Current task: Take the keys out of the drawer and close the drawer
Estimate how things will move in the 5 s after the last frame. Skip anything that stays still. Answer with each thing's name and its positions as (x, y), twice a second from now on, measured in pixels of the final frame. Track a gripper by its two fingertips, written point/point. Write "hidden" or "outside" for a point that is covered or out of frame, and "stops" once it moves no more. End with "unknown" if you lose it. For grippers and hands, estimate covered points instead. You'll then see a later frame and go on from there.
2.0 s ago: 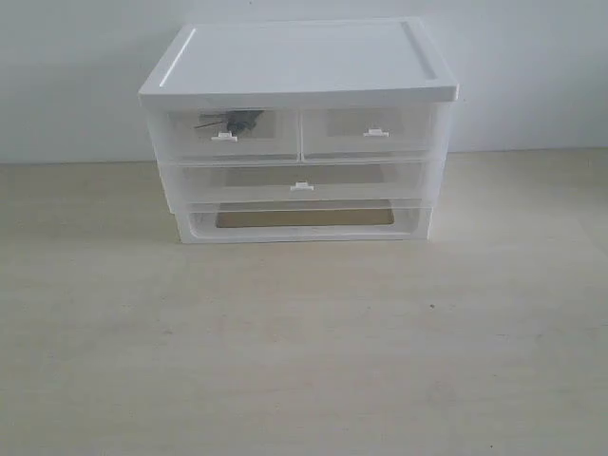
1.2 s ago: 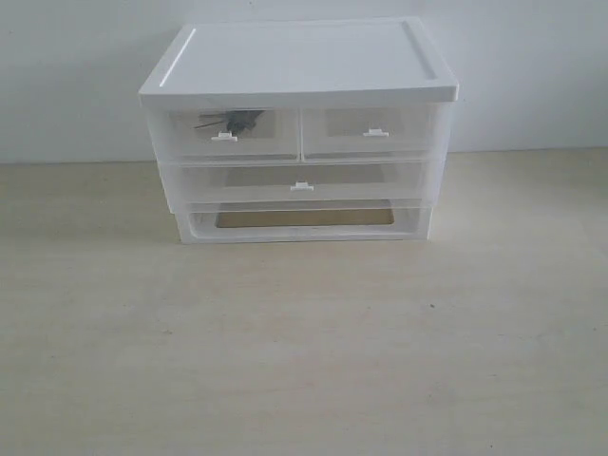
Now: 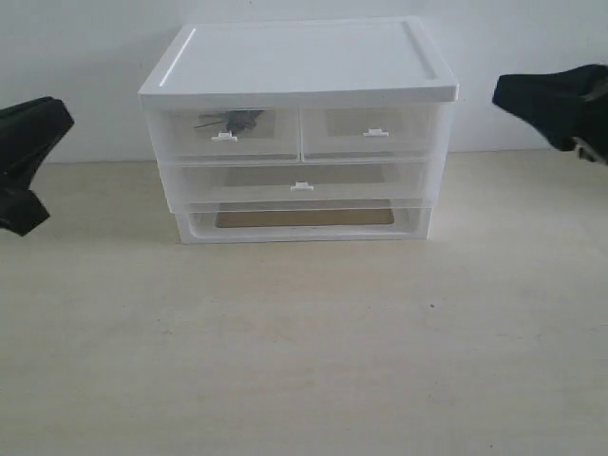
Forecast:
small clear plastic drawer: (230, 125) (230, 125) (230, 125) (230, 125) (230, 125) (230, 125) (229, 127) (223, 138) (212, 163) (218, 160) (215, 167)
bunch of keys with blue fob: (235, 120) (235, 120) (235, 120) (235, 120) (235, 120) (235, 120) (234, 121) (231, 132) (224, 158) (225, 162) (226, 165)
robot's left gripper: (53, 107)/(57, 108) (184, 152)/(211, 167) (195, 125)/(222, 168) (215, 122)/(236, 159) (224, 127)/(238, 156) (227, 120)/(239, 146) (233, 132)/(235, 138) (228, 156)/(229, 161) (206, 198)/(207, 202) (215, 189)/(217, 194) (204, 162)/(237, 228)
robot's right gripper: (501, 83)/(521, 84) (392, 133)/(406, 134) (392, 126)/(407, 127) stops

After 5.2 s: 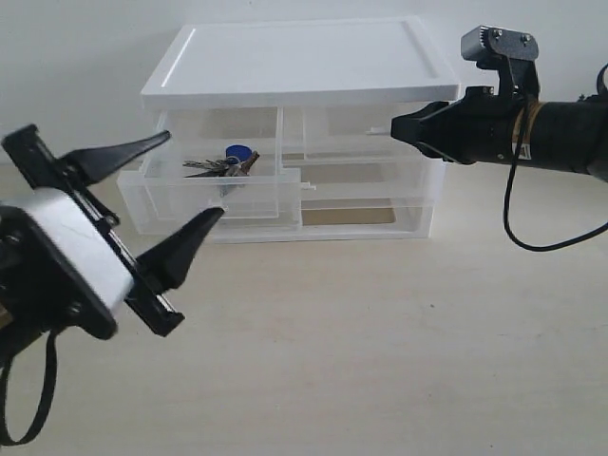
robot's left gripper: (168, 138)/(216, 209) outside outside outside outside outside outside outside outside outside outside
robot's right gripper: (392, 127)/(406, 127) (384, 124)/(394, 123) (388, 95)/(388, 95) (391, 20)/(391, 20) (390, 17)/(390, 17) (390, 17)/(390, 17) (390, 16)/(390, 16) (390, 16)/(390, 16) (390, 14)/(390, 14) (390, 13)/(390, 13) outside

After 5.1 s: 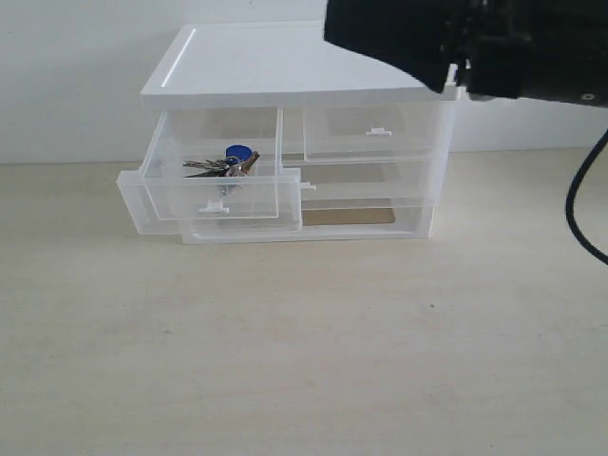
bunch of keys with blue fob: (227, 166) (227, 166) (227, 166) (227, 166) (227, 166) (227, 166) (227, 169) (231, 169) (234, 170) (236, 173) (245, 171)
robot's right gripper: (331, 9)/(331, 9) (172, 1)/outside (164, 110)/(198, 102) (131, 93)/(159, 58) (171, 98)/(208, 75) (197, 148)/(231, 134) (210, 165)/(241, 151) (224, 162)/(226, 162) (221, 96)/(221, 96) (198, 182)/(239, 158) (228, 163)/(234, 157)

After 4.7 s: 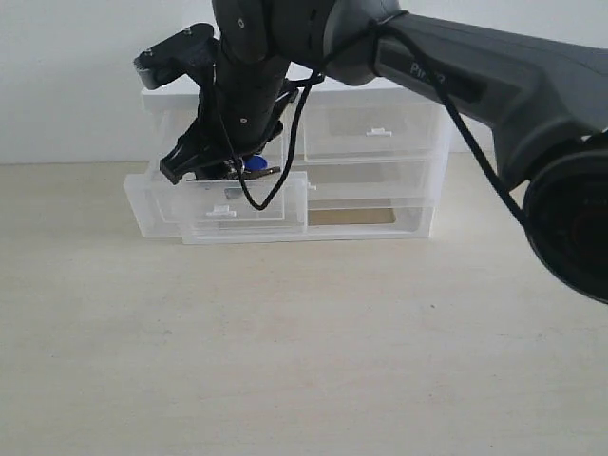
bunch of keys with blue fob: (237, 174) (238, 157) (218, 116) (197, 124) (204, 189) (204, 189) (204, 190) (225, 181) (243, 174) (245, 171) (253, 153)
robot's right gripper: (204, 183)/(241, 156) (235, 151)/(238, 149) (195, 99)/(197, 97) (161, 9)/(161, 9) (188, 87)/(206, 74) (179, 171)/(227, 148) (172, 184)/(216, 165) (206, 166)/(207, 166) (234, 100)/(234, 100) (210, 172)/(247, 146) (223, 168)/(227, 165)

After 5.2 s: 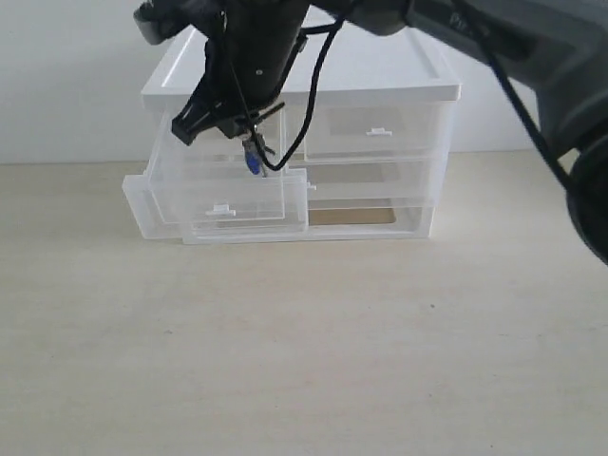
bunch of keys with blue fob: (257, 144) (244, 84) (277, 55) (314, 125) (353, 260) (324, 312) (307, 333) (309, 348) stops
robot's right gripper: (226, 130)/(228, 127) (207, 55)/(211, 52) outside (337, 51)/(341, 48) (358, 237)/(360, 234) (296, 322)/(298, 320) (278, 315)/(302, 286) (334, 143)/(334, 143) outside outside outside

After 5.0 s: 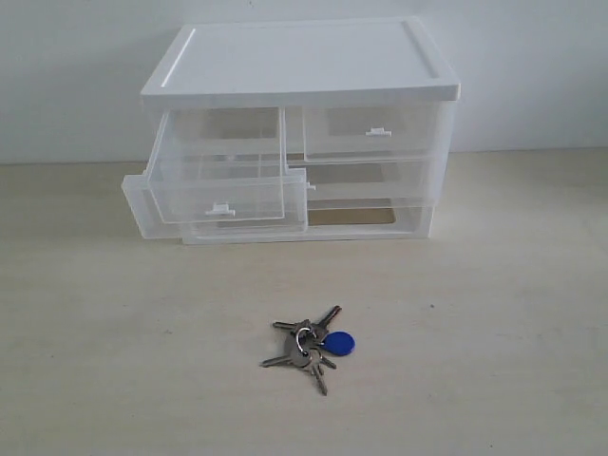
small clear plastic drawer: (219, 173) (219, 173) (219, 173) (219, 173) (219, 173) (219, 173) (219, 173) (219, 173) (218, 169) (219, 146) (233, 126)
robot's left gripper: outside outside outside outside outside outside outside outside (159, 216)/(162, 217) (194, 156)/(197, 157) (217, 130)/(219, 131)

